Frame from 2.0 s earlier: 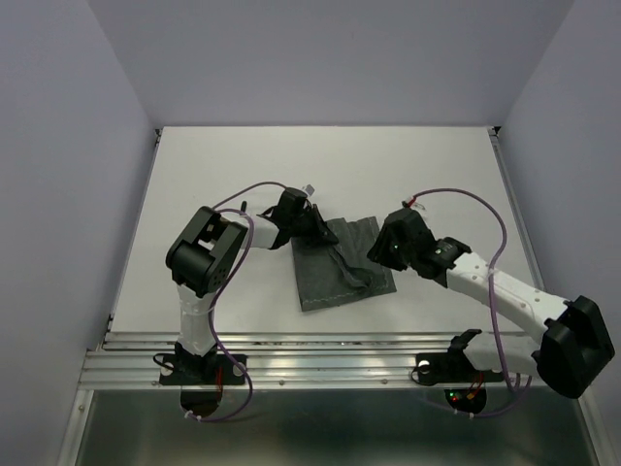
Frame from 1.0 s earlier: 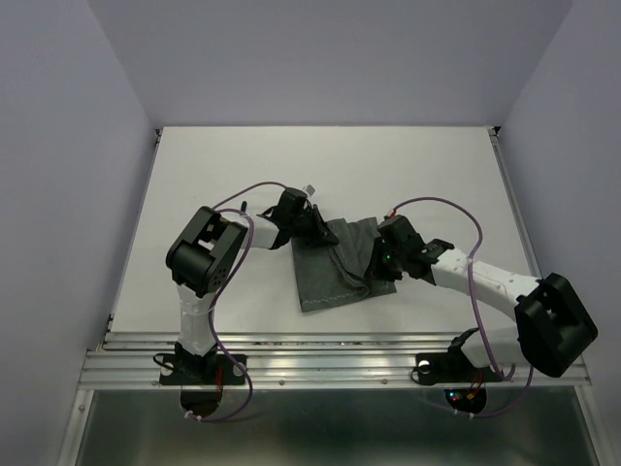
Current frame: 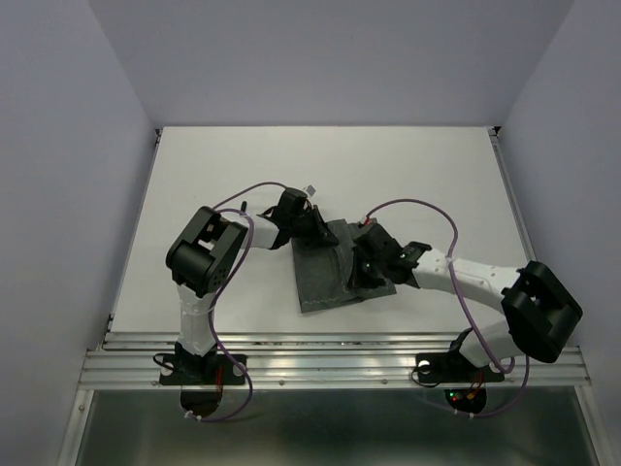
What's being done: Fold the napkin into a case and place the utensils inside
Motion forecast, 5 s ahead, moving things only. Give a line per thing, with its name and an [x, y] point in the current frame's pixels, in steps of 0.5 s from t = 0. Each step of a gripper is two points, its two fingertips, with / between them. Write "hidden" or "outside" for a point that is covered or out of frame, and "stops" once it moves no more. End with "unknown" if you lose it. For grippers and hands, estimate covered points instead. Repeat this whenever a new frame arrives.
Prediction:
robot's left gripper: [338, 242]/[338, 242] [338, 242]/[338, 242] [337, 241]/[337, 241] [338, 230]/[338, 230] [337, 231]/[337, 231] [336, 231]/[336, 231] [331, 226]/[331, 226] [332, 225]/[332, 225] [328, 220]/[328, 220] [326, 218]/[326, 218] [323, 231]/[323, 231]
robot's right gripper: [349, 284]/[349, 284] [345, 291]/[345, 291] [340, 292]/[351, 291] [347, 281]/[351, 281] [358, 289]/[358, 289] [362, 282]/[362, 282] [364, 291]/[364, 291] [365, 291]/[365, 291] [365, 247]/[365, 247] [377, 227]/[386, 228] [371, 226]/[381, 227]

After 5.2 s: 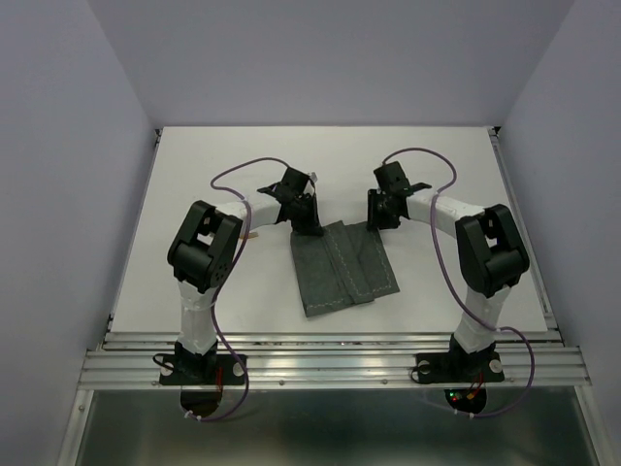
robot's left gripper: [322, 233]/[322, 233] [323, 234]/[323, 234] [324, 233]/[324, 233] [325, 233]/[325, 233] [326, 233]/[326, 233] [326, 233]/[326, 233] [327, 233]/[327, 233] [327, 233]/[327, 233] [323, 251]/[326, 250] [349, 263]/[356, 262] [353, 265]/[353, 265]
robot's right gripper: [370, 226]/[379, 226] [367, 223]/[372, 223] [370, 224]/[370, 224] [368, 218]/[368, 218] [356, 226]/[356, 226] [340, 223]/[340, 223] [336, 231]/[336, 231] stops

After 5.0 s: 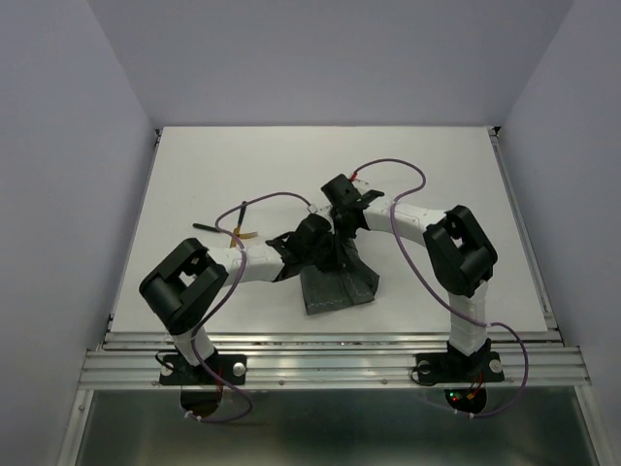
robot's left gripper: [353, 265]/[353, 265] [336, 255]/[336, 255] [338, 250]/[338, 250] [342, 245]/[342, 245] [340, 248]/[340, 248] [337, 247]/[337, 247] [337, 247]/[337, 247] [336, 246]/[336, 246] [332, 241]/[332, 241] [321, 246]/[336, 236] [328, 244]/[336, 240]
robot's right gripper: [334, 234]/[334, 234] [333, 234]/[333, 234] [332, 235]/[332, 235] [332, 235]/[332, 235] [334, 234]/[337, 235] [341, 232]/[351, 234] [362, 259]/[380, 264] [365, 269]/[365, 269] [355, 280]/[355, 280] [348, 289]/[350, 289] [344, 289]/[347, 289]

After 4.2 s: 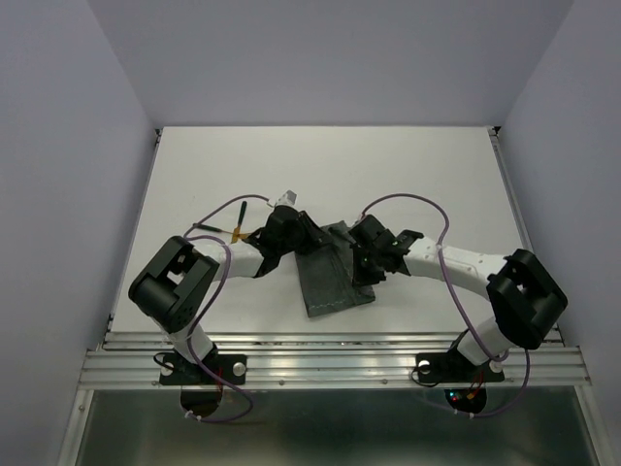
robot's left gripper: [328, 240]/[332, 238] [325, 243]/[338, 235] [329, 243]/[330, 243] [331, 235]/[331, 235] [327, 236]/[327, 236] [325, 235]/[325, 235] [325, 236]/[325, 236] [313, 235]/[319, 234] [307, 232]/[325, 227] [310, 233]/[326, 227] [315, 231]/[323, 228]
robot's right gripper: [353, 284]/[353, 284] [345, 290]/[349, 290] [344, 289]/[347, 289] [336, 265]/[346, 265] [355, 228]/[363, 231] [342, 225]/[348, 227] [331, 232]/[335, 233] stops

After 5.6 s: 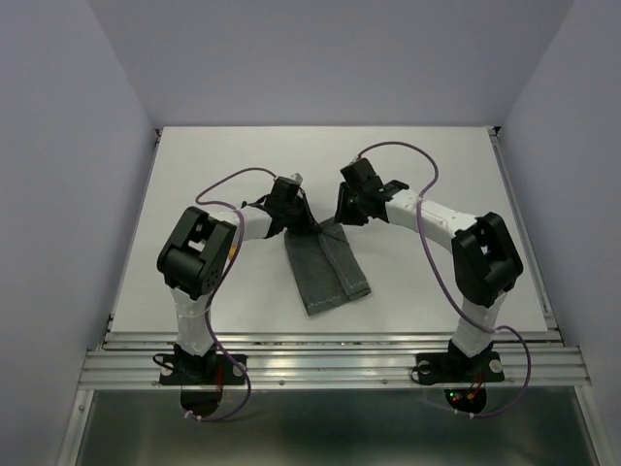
robot's left gripper: [320, 230]/[320, 230] [329, 227]/[329, 227] [335, 223]/[335, 223] [340, 229]/[341, 229] [331, 222]/[345, 223] [309, 223]/[332, 224] [292, 236]/[315, 237] [288, 236]/[302, 235] [307, 237]/[308, 237] [314, 230]/[314, 230] [321, 234]/[328, 233]
robot's right gripper: [336, 220]/[342, 221] [336, 222]/[338, 222] [340, 223]/[341, 224] [348, 237]/[349, 238] [354, 246]/[356, 247] [350, 234]/[351, 235] [342, 229]/[344, 229] stops

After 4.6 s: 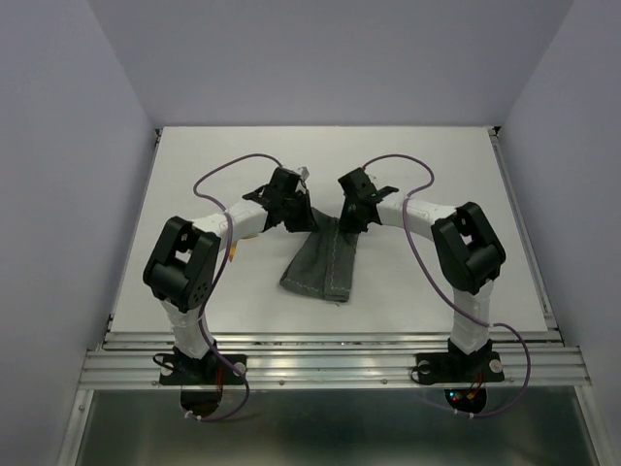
robot's left gripper: [318, 229]/[318, 229] [315, 234]/[331, 232] [303, 230]/[321, 227] [298, 228]/[313, 225] [314, 229]/[314, 229] [335, 231]/[335, 231] [341, 236]/[341, 236] [346, 236]/[346, 236] stops
robot's right gripper: [342, 229]/[344, 230] [342, 229]/[344, 230] [342, 229]/[344, 230] [342, 230]/[344, 230] [342, 230]/[343, 230] [341, 230]/[343, 230] [340, 230]/[342, 231] [352, 226]/[355, 227] [366, 242]/[371, 244] [362, 241]/[366, 243] [361, 235]/[368, 239]

